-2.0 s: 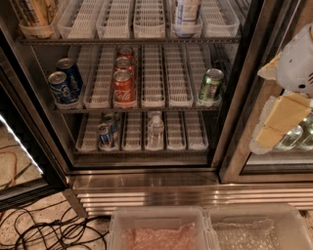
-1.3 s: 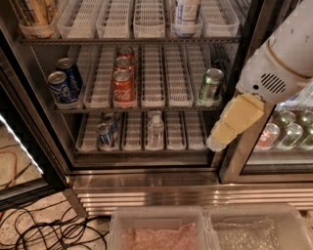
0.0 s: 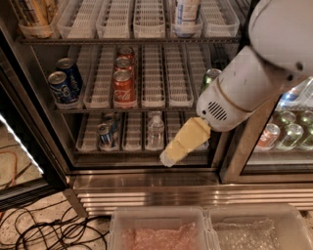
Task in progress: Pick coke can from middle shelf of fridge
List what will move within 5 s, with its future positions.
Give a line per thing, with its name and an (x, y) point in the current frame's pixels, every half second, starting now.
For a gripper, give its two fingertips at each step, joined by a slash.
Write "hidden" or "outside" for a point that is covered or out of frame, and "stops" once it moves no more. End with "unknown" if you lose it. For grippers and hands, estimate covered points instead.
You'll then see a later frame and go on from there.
robot gripper with yellow fingers: (165, 163)/(201, 102) (148, 168)/(189, 109) (144, 167)/(186, 110) (139, 168)/(179, 113) (133, 159)/(173, 115) (129, 150)/(169, 114) (125, 149)/(164, 116) (106, 137)/(144, 112) (101, 132)/(139, 110) (103, 121)/(141, 103) (108, 106)/(147, 91)

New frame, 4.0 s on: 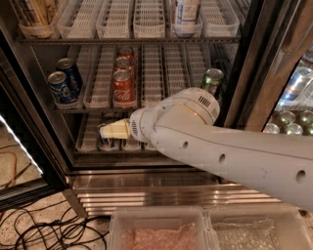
robot gripper with yellow fingers: (101, 132)/(139, 110) (103, 121)/(141, 103) (108, 106)/(147, 91) (101, 109)/(141, 92) (95, 112)/(136, 92) (92, 114)/(135, 92) (98, 111)/(137, 93) (100, 108)/(137, 90) (97, 103)/(135, 85) (94, 98)/(133, 81) (94, 95)/(134, 78)

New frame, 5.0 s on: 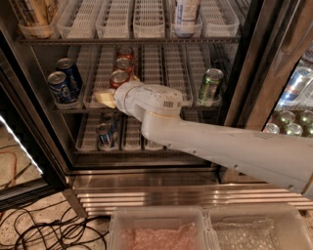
red coke can: (121, 88) (122, 88) (122, 88) (123, 88) (123, 87) (124, 86) (126, 86) (128, 86) (130, 84) (132, 81) (134, 78)
robot gripper with yellow fingers: (94, 95)/(134, 78) (98, 94)/(136, 77) (102, 94)/(138, 77) (105, 93)/(138, 77) (106, 92)/(137, 76) (108, 90)/(137, 76) (111, 89)/(138, 79) (113, 89)/(140, 81) (115, 88)/(142, 79) (117, 85)/(144, 77) (119, 83)/(146, 75)

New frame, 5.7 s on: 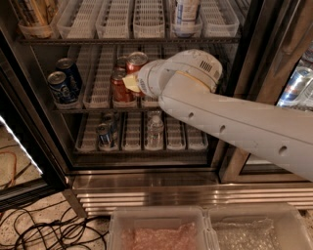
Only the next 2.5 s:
red coke can: (137, 74) (141, 89) (145, 103) (148, 114) (152, 122) (157, 150)
robot gripper with yellow fingers: (124, 80)/(149, 71) (127, 92)/(153, 84) (131, 104)/(157, 98) (133, 113)/(159, 107) (137, 120)/(163, 116) (143, 146)/(168, 144)

